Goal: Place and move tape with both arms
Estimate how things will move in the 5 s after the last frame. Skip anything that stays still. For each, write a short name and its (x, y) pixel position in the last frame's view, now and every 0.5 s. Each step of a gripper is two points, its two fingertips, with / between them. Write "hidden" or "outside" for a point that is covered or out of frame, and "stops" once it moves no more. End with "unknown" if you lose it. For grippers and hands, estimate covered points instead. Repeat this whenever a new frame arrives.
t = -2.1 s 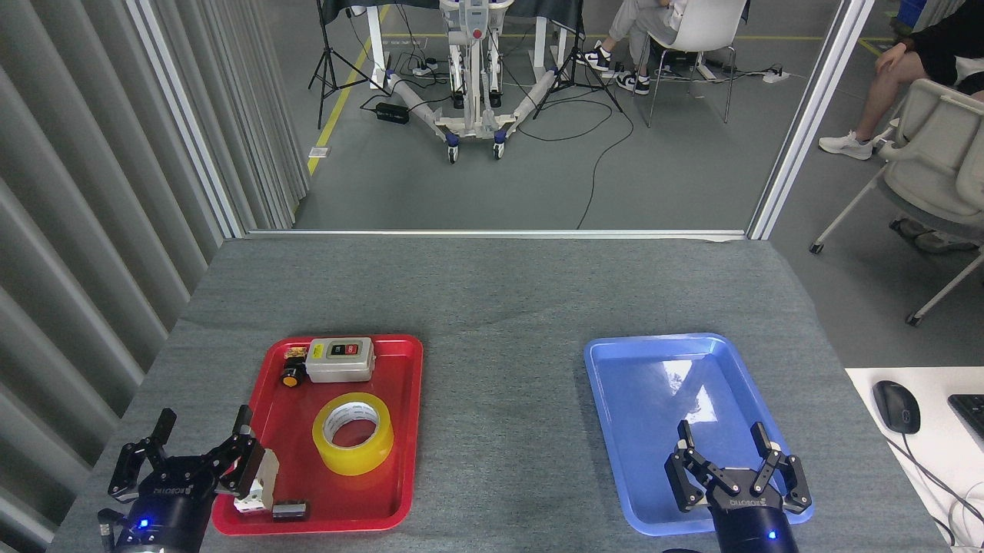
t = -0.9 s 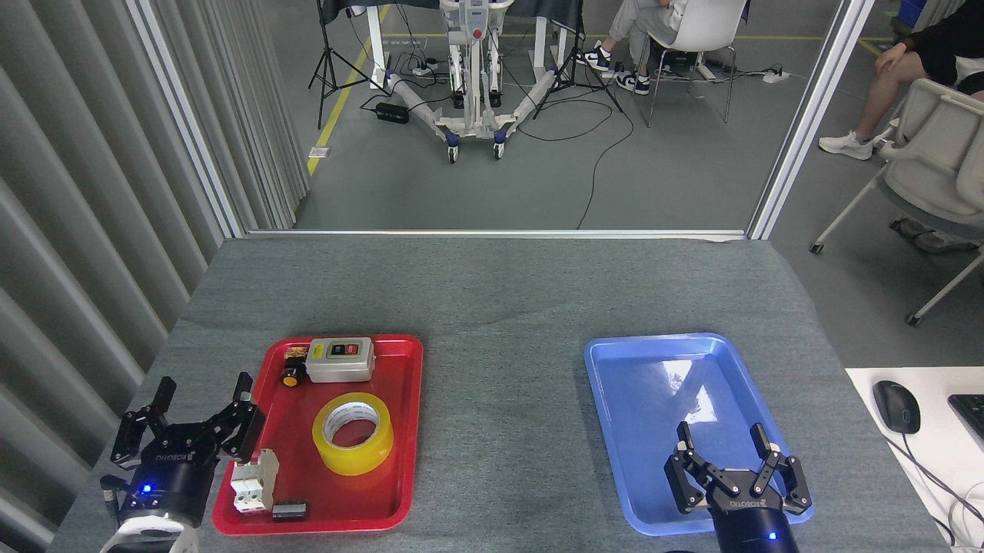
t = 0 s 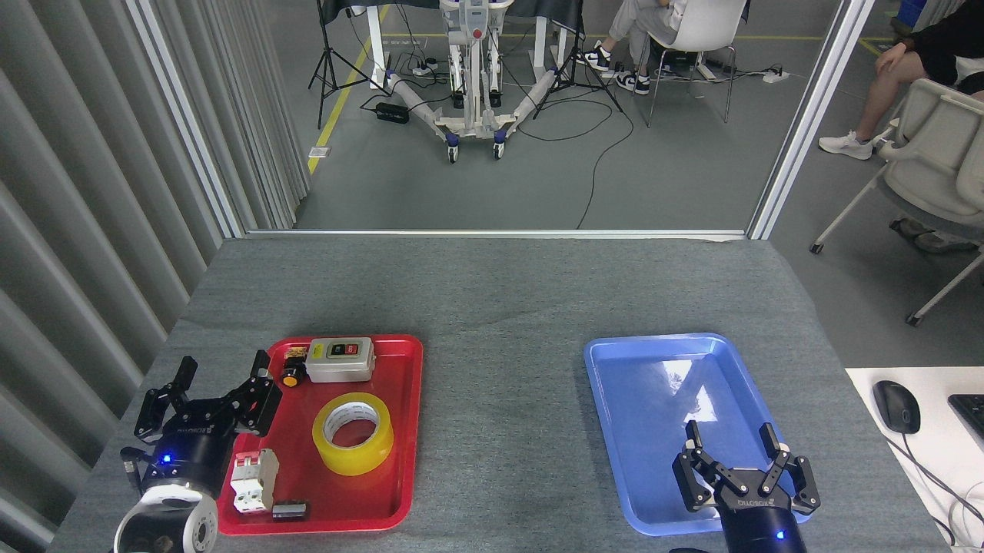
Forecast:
robot's left gripper: (193, 355)/(260, 348) (199, 333)/(265, 325) (256, 362)/(315, 357) (263, 378)/(316, 367) (272, 358)/(324, 349) (256, 378)/(311, 374) (248, 430)/(296, 431) (266, 409)/(318, 422) (283, 407)/(336, 420) (334, 422)/(391, 418) (309, 414)/(365, 406)
robot's right gripper: (761, 424)/(693, 422) (764, 424)/(695, 422) (766, 427)/(697, 425) (766, 431)/(697, 429) (766, 437)/(697, 435) (766, 443)/(697, 441) stops

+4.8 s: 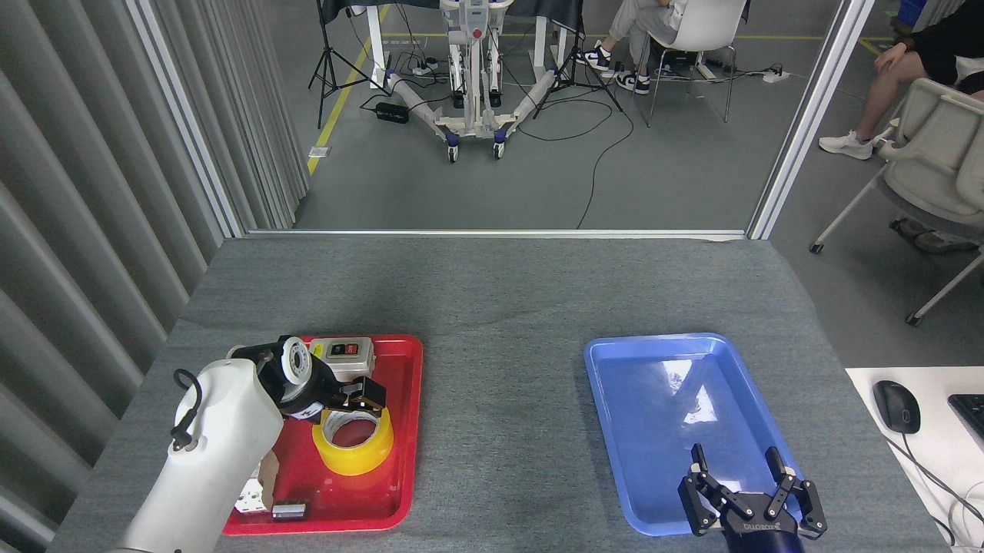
yellow tape roll: (354, 433) (354, 433) (354, 433) (354, 433) (356, 433) (359, 439) (343, 421) (370, 393) (440, 404) (526, 438) (529, 434)
robot's left gripper: (321, 414)/(377, 406) (300, 421)/(351, 419) (309, 431)/(355, 432) (313, 428)/(348, 429) (319, 429)/(346, 431) (325, 431)/(341, 432) (310, 410)/(327, 412) (334, 410)/(344, 408) (419, 385)/(419, 385) (515, 455)/(515, 455) (511, 447)/(511, 447)
robot's right gripper: (767, 448)/(698, 446) (767, 448)/(698, 447) (764, 449)/(695, 448) (760, 450)/(692, 449) (759, 451)/(691, 450) (767, 448)/(697, 446) (761, 444)/(691, 443) (761, 442)/(692, 442) (768, 441)/(697, 438) (746, 423)/(672, 441) (712, 436)/(644, 475)

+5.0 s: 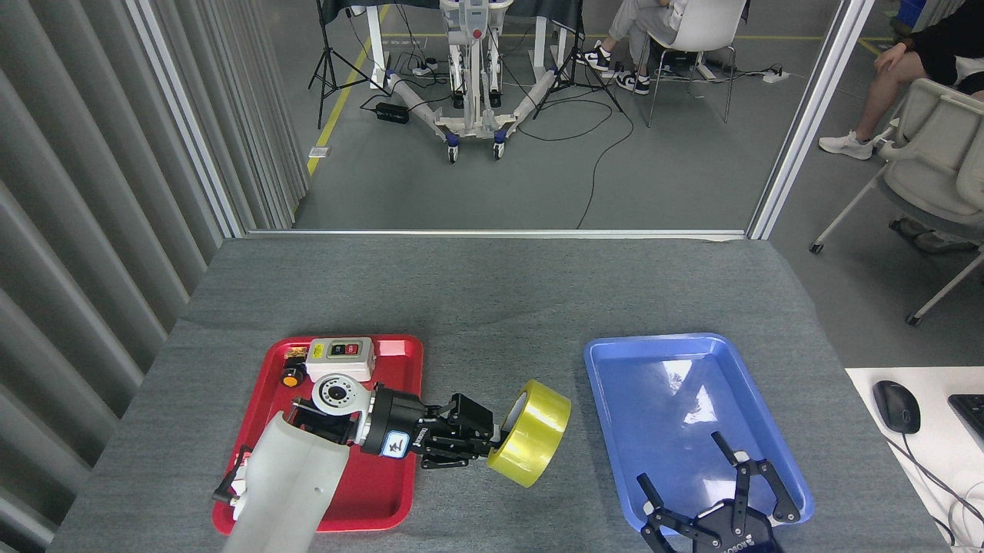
yellow tape roll: (529, 433) (523, 432) (512, 433) (507, 432) (503, 433) (500, 432) (500, 430) (500, 431) (506, 429) (535, 428) (619, 388)
robot's left gripper: (511, 447)/(511, 447) (506, 445)/(506, 445) (494, 445)/(494, 445) (489, 444)/(489, 444) (486, 443)/(486, 443) (482, 444)/(482, 444) (480, 443)/(480, 443) (447, 457)/(475, 426) (440, 457)/(467, 425) (390, 421)/(424, 391) (322, 354)/(355, 321)
robot's right gripper: (710, 434)/(643, 473) (659, 401)/(608, 441) (621, 395)/(574, 443) (607, 392)/(559, 443) (597, 371)/(547, 420) (551, 376)/(516, 416) (536, 386)/(520, 405) (532, 399)/(525, 407) (538, 397)/(531, 405) (558, 403)/(552, 410) (659, 359)/(652, 363)

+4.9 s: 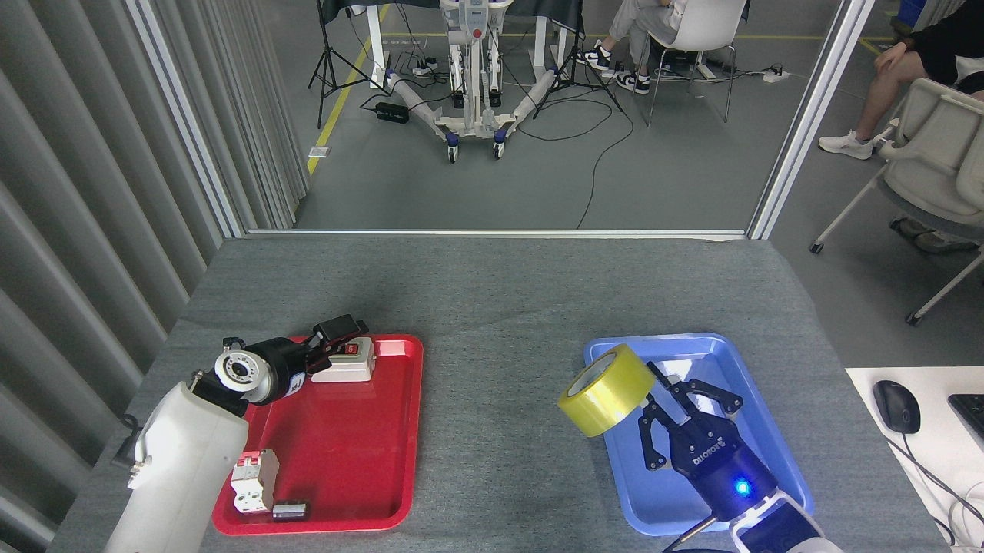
yellow tape roll: (607, 390) (678, 375) (702, 428) (727, 433) (720, 434) (712, 438) (684, 434) (669, 422) stops
robot's left gripper: (332, 361)/(365, 328) (300, 340)/(332, 305) (299, 337)/(328, 301) (258, 347)/(303, 331) (231, 364)/(291, 369) (237, 369)/(300, 381) (224, 380)/(287, 382) (219, 388)/(282, 388) (222, 388)/(285, 388) (215, 387)/(277, 384) (206, 384)/(268, 380)
robot's right gripper: (640, 369)/(634, 374) (716, 373)/(709, 375) (740, 435)/(734, 435) (763, 445)/(757, 443) (752, 451)/(744, 449) (754, 457)/(726, 450) (743, 439)/(715, 432) (740, 432)/(712, 426) (754, 380)/(712, 382) (775, 387)/(710, 394) (792, 426)/(720, 430)

